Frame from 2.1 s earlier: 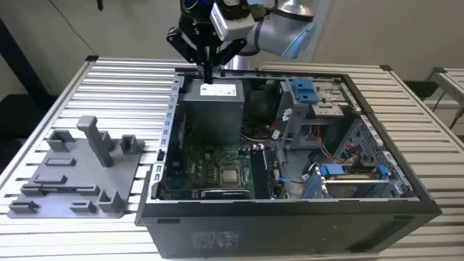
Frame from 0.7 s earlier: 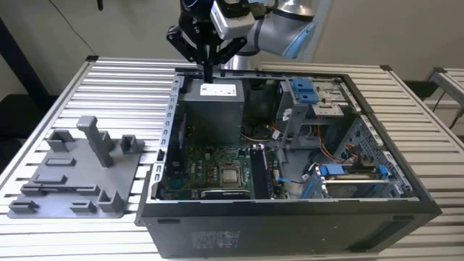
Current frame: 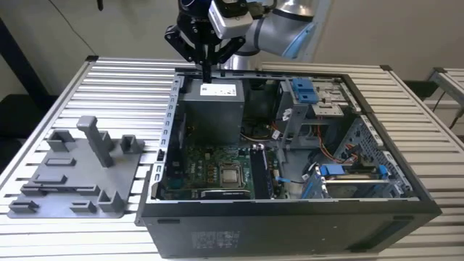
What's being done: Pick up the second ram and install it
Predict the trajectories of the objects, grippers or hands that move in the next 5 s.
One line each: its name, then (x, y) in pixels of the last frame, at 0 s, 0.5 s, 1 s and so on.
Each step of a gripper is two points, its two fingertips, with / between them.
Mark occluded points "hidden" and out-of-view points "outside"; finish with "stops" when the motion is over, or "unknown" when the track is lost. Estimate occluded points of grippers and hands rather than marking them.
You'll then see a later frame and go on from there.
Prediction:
gripper: (207, 79)/(207, 79) (203, 79)/(203, 79) (200, 79)/(199, 79) (196, 79)/(195, 79) (193, 79)/(193, 79) (190, 79)/(190, 79) (187, 79)/(186, 79) (181, 79)/(180, 79) (176, 79)/(176, 79) (170, 79)/(170, 79) (165, 79)/(164, 79)

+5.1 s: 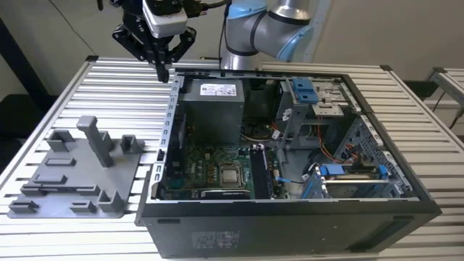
gripper: (164, 79)/(163, 79) (159, 79)/(158, 79) (153, 79)/(153, 79) (147, 80)/(147, 80) (140, 80)/(140, 80) (132, 81)/(132, 81) (124, 81)/(124, 81) (115, 82)/(115, 82) (105, 83)/(105, 83) (96, 83)/(96, 83) (87, 84)/(87, 84)

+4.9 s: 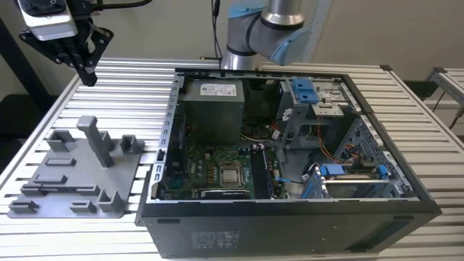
gripper: (89, 84)/(89, 84) (80, 84)/(79, 84) (70, 85)/(70, 85) (60, 86)/(60, 86) (49, 87)/(49, 87) (39, 87)/(39, 87) (34, 88)/(33, 88) (33, 88)/(33, 88) (32, 90)/(31, 90) (28, 95)/(27, 95) (23, 102)/(23, 102)

